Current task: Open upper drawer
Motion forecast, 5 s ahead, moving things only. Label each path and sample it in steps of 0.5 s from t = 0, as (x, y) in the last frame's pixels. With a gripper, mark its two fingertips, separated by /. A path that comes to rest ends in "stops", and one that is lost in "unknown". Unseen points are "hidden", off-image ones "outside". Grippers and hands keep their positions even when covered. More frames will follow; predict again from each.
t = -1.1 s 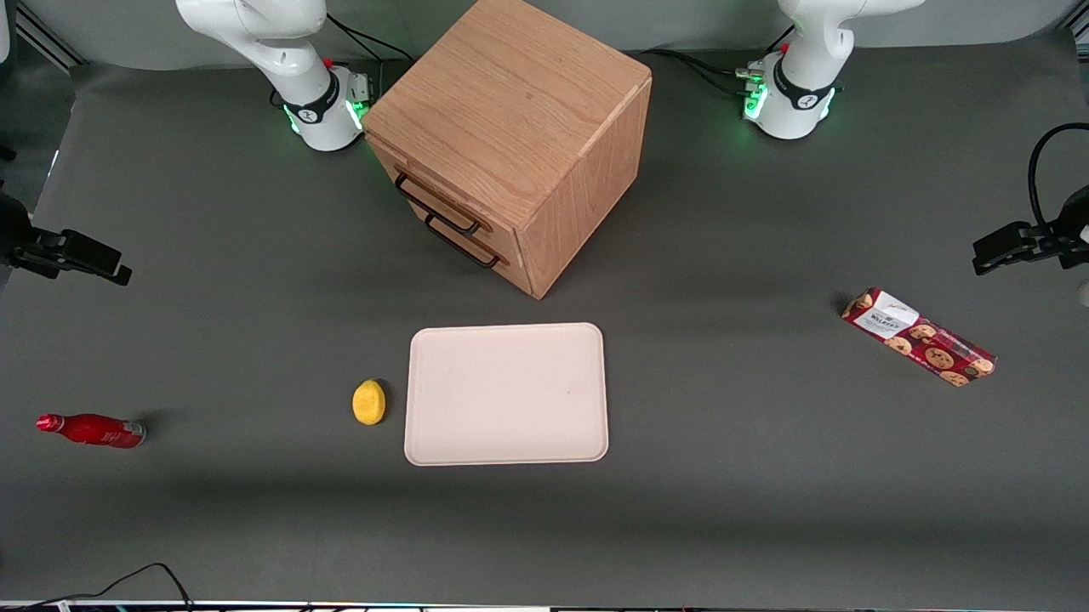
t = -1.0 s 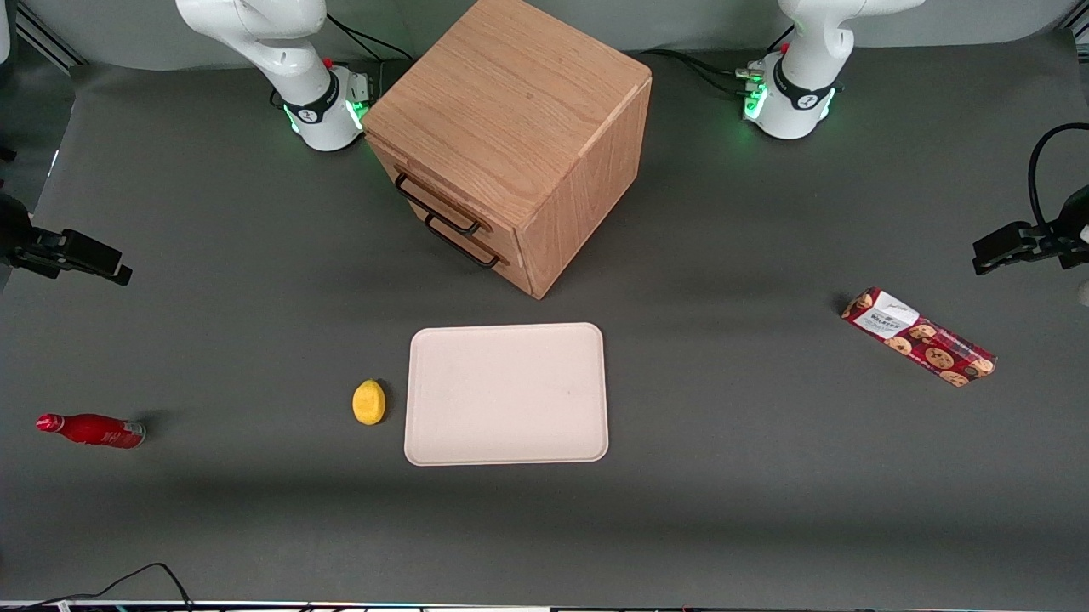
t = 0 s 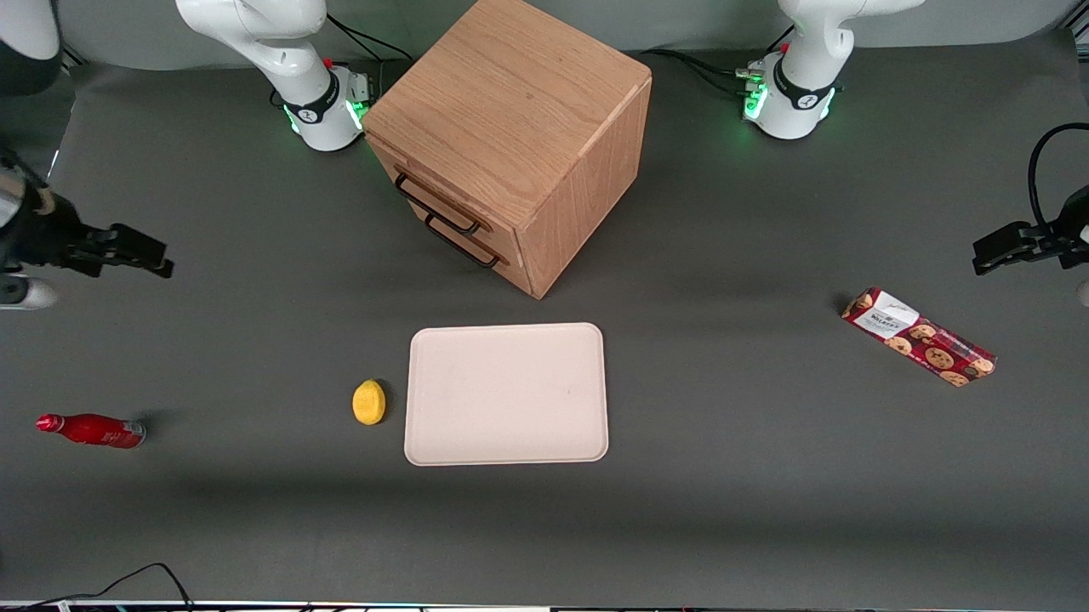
wooden upper drawer with black handle: (497, 146) (497, 146) (497, 146) (497, 146) (497, 146) (496, 147) (495, 148) (492, 151) (482, 163) (471, 176) (455, 193)
gripper: (103, 271)/(168, 272) (226, 262)/(285, 231) (332, 238)/(377, 196) (394, 240)/(432, 199) (402, 247)/(436, 206) (405, 250)/(438, 210) (408, 255)/(441, 216) (409, 259)/(442, 220) (402, 269)/(434, 230) (379, 287)/(414, 250) (357, 304)/(395, 268)

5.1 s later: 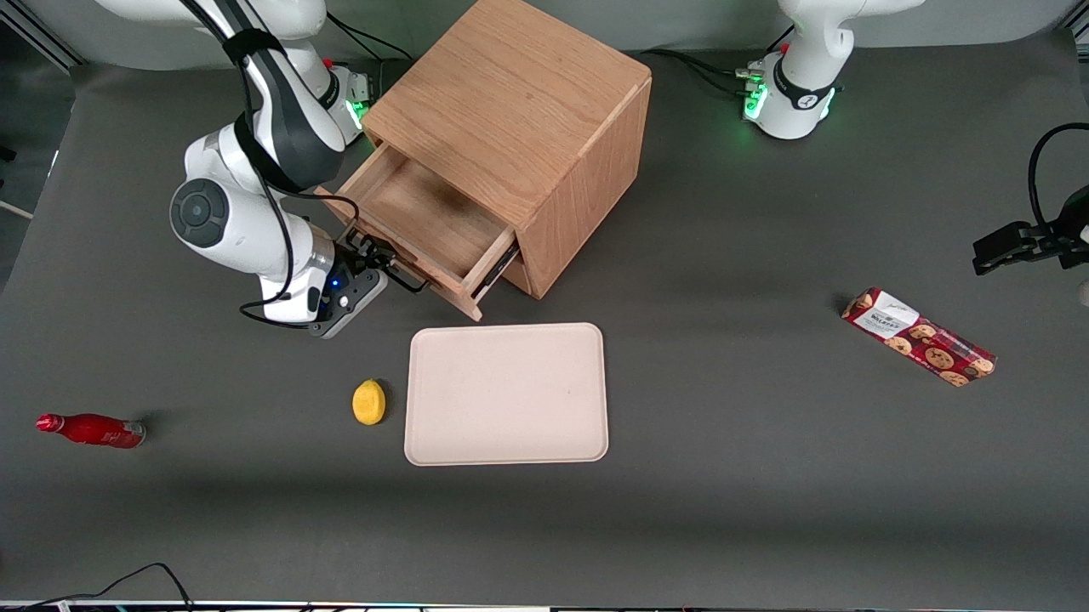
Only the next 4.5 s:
wooden upper drawer with black handle: (453, 195) (438, 210) (428, 221) (419, 231) (412, 239) (406, 247) stops
gripper: (356, 306)/(394, 271) (341, 324)/(380, 289) (324, 339)/(364, 306) (316, 349)/(356, 316) (303, 359)/(345, 326) (296, 368)/(339, 336) (279, 366)/(323, 331) (166, 339)/(225, 313) (50, 248)/(119, 240) (61, 225)/(129, 226)

